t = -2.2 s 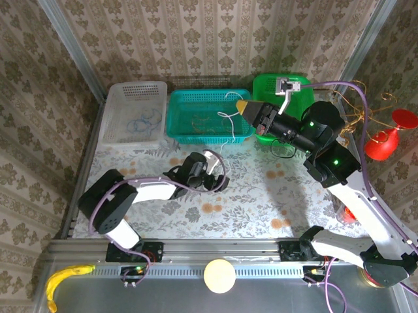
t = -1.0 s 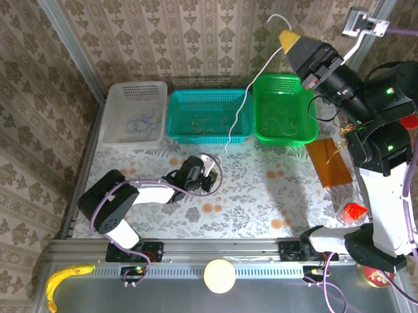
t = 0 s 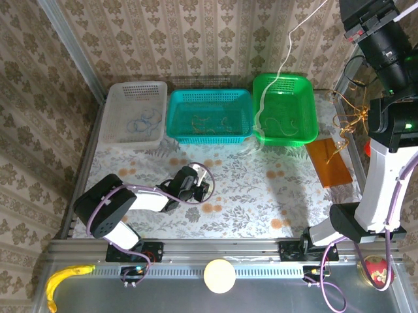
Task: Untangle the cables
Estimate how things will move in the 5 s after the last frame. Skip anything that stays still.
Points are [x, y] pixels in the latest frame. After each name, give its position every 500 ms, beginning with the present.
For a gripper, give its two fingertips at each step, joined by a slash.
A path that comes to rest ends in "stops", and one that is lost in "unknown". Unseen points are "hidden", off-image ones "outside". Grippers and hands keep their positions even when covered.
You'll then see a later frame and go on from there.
long white cable: [280, 70] [295, 66] [259, 78] [236, 106] [236, 116] [236, 122] [236, 124] [232, 142] [229, 140] [229, 137] [237, 127]
short white cable: [250, 149] [294, 150] [228, 177] [228, 179] [234, 174] [234, 174] [233, 175] [226, 175] [235, 174] [231, 178] [231, 171]
robot's left gripper: [207, 184]/[208, 184] [205, 175]/[214, 179] [220, 151]/[232, 162] [222, 143]/[234, 157] [224, 137]/[235, 149] [225, 131]/[234, 140] [232, 135]/[233, 135] [227, 116]/[227, 116] [230, 115]/[230, 115] [235, 116]/[235, 117] [218, 123]/[226, 129]
robot's right gripper: outside outside [304, 10]/[304, 10] [257, 60]/[257, 60] [250, 81]/[251, 81] [250, 92]/[250, 92] [254, 96]/[254, 96] [244, 138]/[245, 138] [232, 144]/[234, 143] [228, 145]/[231, 142] [232, 135]/[232, 135]

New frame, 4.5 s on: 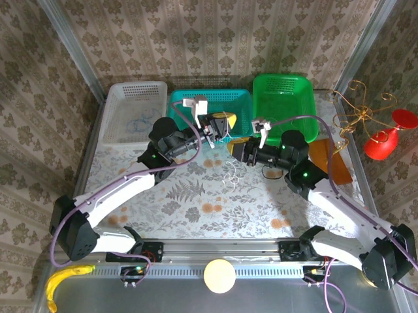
long white cable: [229, 137] [237, 127] [240, 127] [240, 128] [240, 129] [240, 130] [266, 119] [317, 80] [288, 94] [266, 108] [269, 116]
short white cable: [231, 178] [231, 171] [234, 171] [234, 172] [234, 172] [234, 172] [221, 170] [217, 183] [215, 173] [210, 165] [199, 162]
robot's left gripper: [235, 116]/[235, 117] [217, 124]/[225, 130] [198, 152]/[208, 156] [212, 160]/[221, 164] [223, 162]/[231, 166] [229, 164]/[230, 165] [221, 167]/[221, 167] [210, 175]/[210, 175] [210, 170]/[210, 170] [197, 154]/[197, 154] [186, 151]/[187, 151]
robot's right gripper: [228, 145]/[231, 142] [232, 135]/[232, 134] [234, 131]/[235, 131] [234, 132]/[234, 131] [233, 132]/[233, 132] [233, 133]/[233, 132] [271, 107]/[272, 107] [306, 72]/[306, 72] [291, 76]/[292, 76] [267, 86]/[268, 86] [272, 90]/[273, 90]

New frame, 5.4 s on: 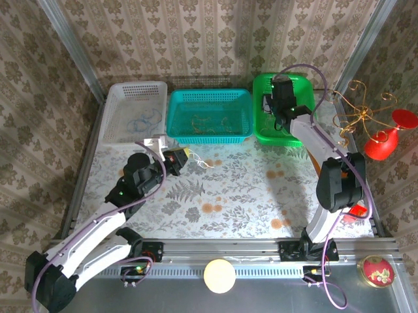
short white cable: [199, 160] [201, 161] [205, 159] [209, 156] [210, 154] [213, 155] [219, 153] [242, 132] [242, 143] [237, 156] [231, 159]
robot's left gripper: [187, 149]/[187, 149] [189, 149]/[189, 149] [193, 146]/[193, 146] [201, 143]/[201, 143] [203, 141]/[203, 142] [202, 142]/[202, 142] [198, 149]/[198, 149] [191, 153]/[196, 153] [195, 148]/[207, 154] [210, 134]/[220, 144] [222, 135]/[232, 146]
robot's right gripper: [267, 99]/[278, 99] [253, 101]/[272, 101] [232, 135]/[243, 132] [220, 162]/[226, 158] [216, 162]/[220, 160] [222, 158]/[222, 158] [236, 150]/[236, 150] [253, 130]/[253, 130] [250, 129]/[250, 129] [243, 140]/[243, 140] [235, 148]/[235, 148]

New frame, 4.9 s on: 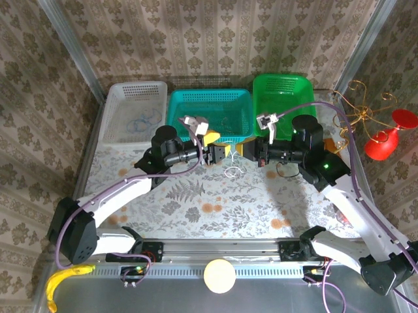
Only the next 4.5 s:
short white cable: [232, 162] [227, 147] [229, 129] [242, 123] [261, 124] [268, 126] stops
robot's left gripper: [220, 136]/[230, 146] [235, 142]/[240, 149] [238, 155]/[240, 157] [227, 155]/[233, 160] [205, 147]/[219, 156] [194, 149]/[209, 157] [172, 148]/[192, 151] [125, 150]/[151, 147] [116, 157]/[140, 153] [123, 155]/[146, 154]
robot's right gripper: [236, 147]/[236, 147] [235, 138]/[235, 138] [245, 111]/[245, 111] [258, 99]/[258, 99] [267, 101]/[268, 101] [258, 105]/[275, 104] [249, 110]/[273, 108] [257, 154]/[280, 152] [283, 151]/[308, 153] [280, 152]/[302, 152]

